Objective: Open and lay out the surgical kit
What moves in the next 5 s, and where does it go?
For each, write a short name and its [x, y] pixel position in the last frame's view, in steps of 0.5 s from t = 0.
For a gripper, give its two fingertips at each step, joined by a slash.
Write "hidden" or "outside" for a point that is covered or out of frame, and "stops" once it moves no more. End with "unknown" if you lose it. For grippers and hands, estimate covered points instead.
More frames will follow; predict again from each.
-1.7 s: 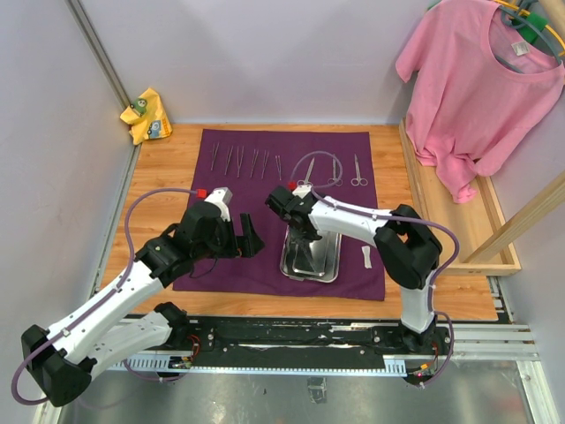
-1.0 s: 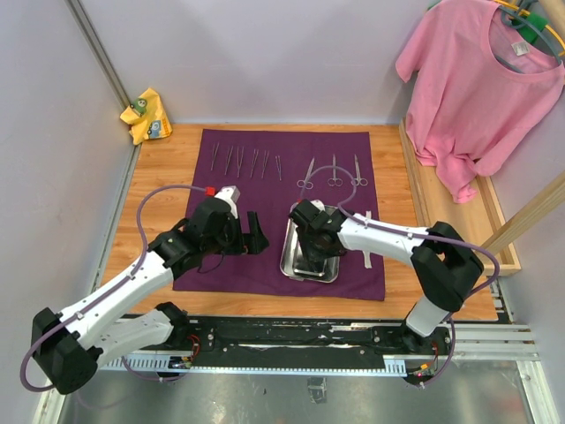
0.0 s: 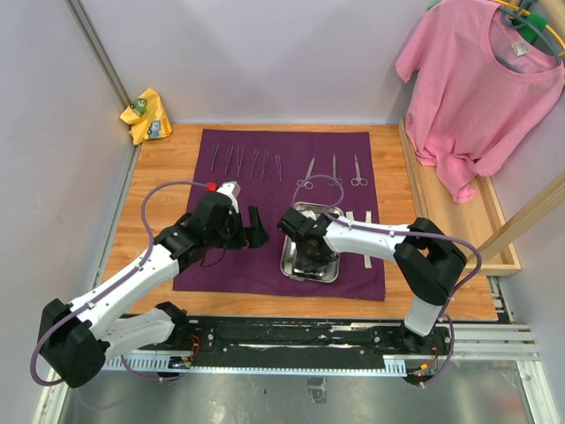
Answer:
stainless steel tray: [312, 243] [312, 243] [313, 242] [313, 242] [313, 242] [313, 242] [313, 242] [313, 242] [313, 242] [310, 244] [304, 256]
thin metal surgical instrument: hidden hidden hidden [312, 257] [312, 257] [312, 257] [312, 257] [312, 257] [311, 257] [309, 256] [302, 265]
robot's left gripper: [240, 237]/[268, 236] [241, 237]/[269, 236] [242, 238]/[269, 236] [261, 230]/[288, 230] [275, 221]/[301, 220] [271, 213]/[292, 212] [249, 227]/[271, 225] [248, 228]/[269, 226] [248, 236]/[269, 234] [247, 240]/[268, 238] [245, 243]/[265, 242]
robot's right gripper: [310, 270]/[315, 268] [313, 270]/[314, 270] [315, 262]/[316, 261] [317, 256]/[332, 252] [315, 245]/[331, 242] [312, 240]/[320, 238] [313, 233]/[322, 230] [331, 235]/[345, 232] [332, 261]/[342, 259] [331, 274]/[337, 273] [331, 276]/[332, 276]

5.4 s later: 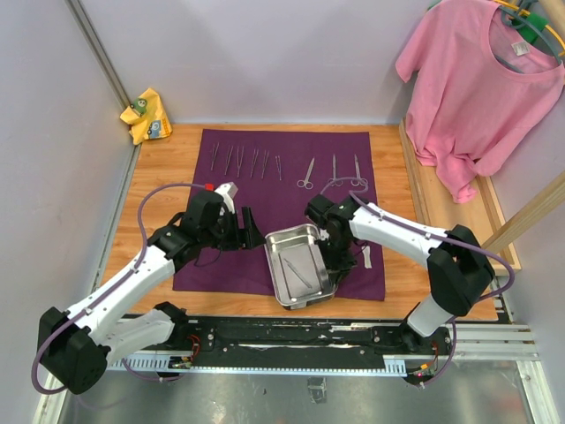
stainless steel tray: [298, 266] [301, 265] [302, 260] [299, 251] [299, 247] [299, 246] [293, 247] stops
thin metal surgical instrument: [296, 271] [296, 254] [296, 238] [295, 227] [294, 226] [293, 226] [287, 226] stops
robot's left gripper: [244, 241]/[265, 240] [245, 241]/[266, 239] [245, 240]/[266, 238] [245, 240]/[266, 238] [244, 238]/[266, 235] [244, 237]/[266, 235] [244, 237]/[266, 235] [244, 235]/[267, 233] [242, 230]/[266, 228] [240, 229]/[265, 226] [236, 225]/[261, 222]
robot's right gripper: [333, 286]/[334, 286] [337, 289]/[338, 289] [333, 284]/[334, 284] [327, 276]/[328, 276] [329, 269]/[330, 269] [328, 267]/[329, 267] [318, 268]/[320, 268] [310, 270]/[327, 267] [305, 257]/[330, 249] [295, 246]/[321, 239] [284, 228]/[309, 224]

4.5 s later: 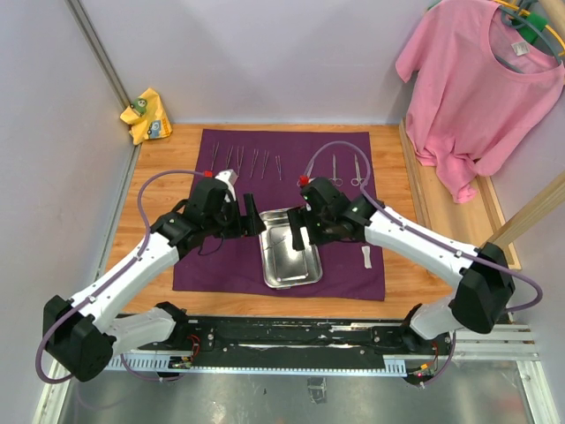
thin metal surgical instrument: [283, 226] [283, 226] [283, 226] [283, 226] [282, 230] [278, 238] [277, 243] [280, 240] [282, 237] stops
robot's left gripper: [240, 229]/[265, 226] [236, 225]/[260, 222] [234, 224]/[258, 221] [233, 224]/[257, 221] [233, 224]/[256, 222] [233, 225]/[256, 224] [233, 224]/[256, 223] [233, 223]/[256, 223] [232, 220]/[255, 220] stops
robot's right gripper: [295, 246]/[321, 239] [284, 228]/[309, 224] [284, 227]/[305, 225] [276, 239]/[291, 238] [275, 243]/[287, 245] [279, 240]/[290, 242] [279, 237]/[287, 239] [284, 237]/[284, 238] [288, 234]/[288, 234] [290, 229]/[296, 231] [288, 221]/[298, 222]

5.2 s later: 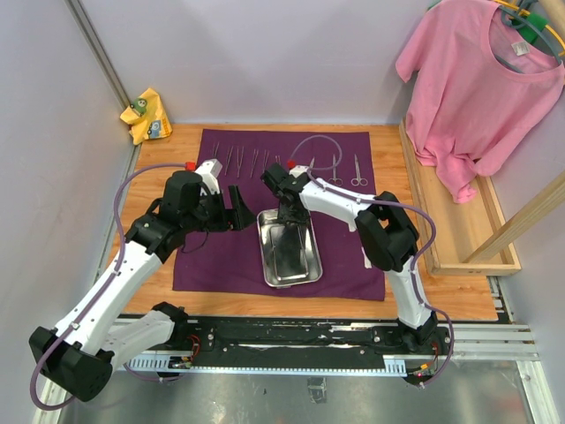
robot's left gripper: [232, 218]/[256, 217] [232, 218]/[256, 216] [232, 218]/[256, 216] [232, 218]/[256, 216] [232, 218]/[256, 216] [233, 219]/[256, 217] [233, 220]/[256, 218] [233, 219]/[257, 217] [234, 220]/[257, 218] [237, 227]/[259, 225] [247, 233]/[269, 232]

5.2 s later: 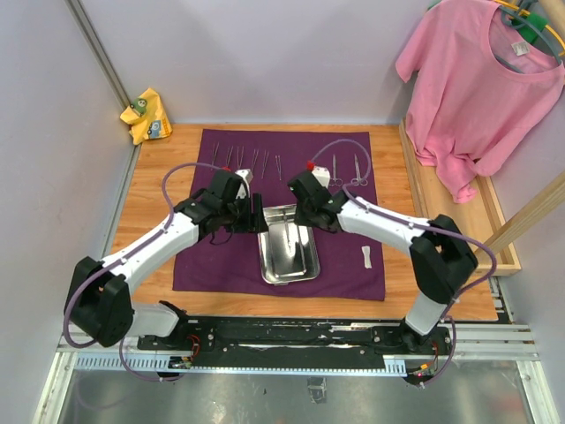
robot's left gripper: [251, 228]/[268, 228] [278, 218]/[279, 218] [283, 217]/[283, 217] [287, 215]/[287, 215] stops
robot's right gripper: [299, 219]/[300, 219] [308, 233]/[311, 233] [310, 238]/[315, 238] [307, 238]/[312, 238] [306, 240]/[310, 240] [303, 241]/[308, 241] [294, 243]/[301, 243] [283, 245]/[292, 244] [284, 247]/[292, 247] [280, 247]/[289, 246] [276, 245]/[287, 241]

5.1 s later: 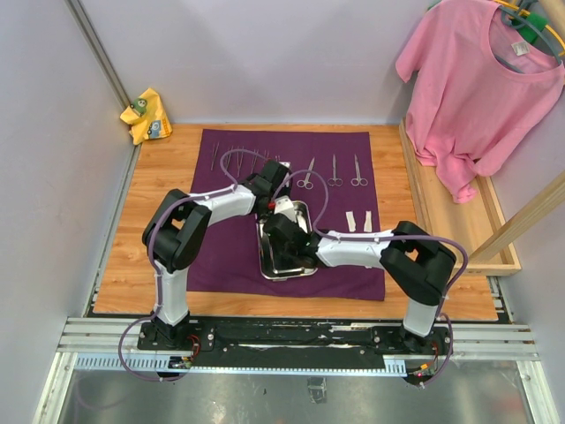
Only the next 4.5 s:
robot's left gripper: [288, 215]/[288, 215] [285, 214]/[285, 214] [289, 216]/[289, 216] [281, 202]/[289, 202] [268, 232]/[269, 232] [266, 235]/[269, 235] [266, 230]/[267, 231] [266, 231]/[266, 231] [270, 231]/[270, 231] [272, 230]/[272, 230]
robot's right gripper: [275, 245]/[287, 241] [276, 243]/[287, 237] [277, 225]/[291, 219] [291, 211]/[305, 209] [284, 208]/[291, 207] [287, 217]/[295, 216] [287, 219]/[297, 218] [285, 219]/[298, 218] [284, 218]/[297, 217] [280, 214]/[290, 214]

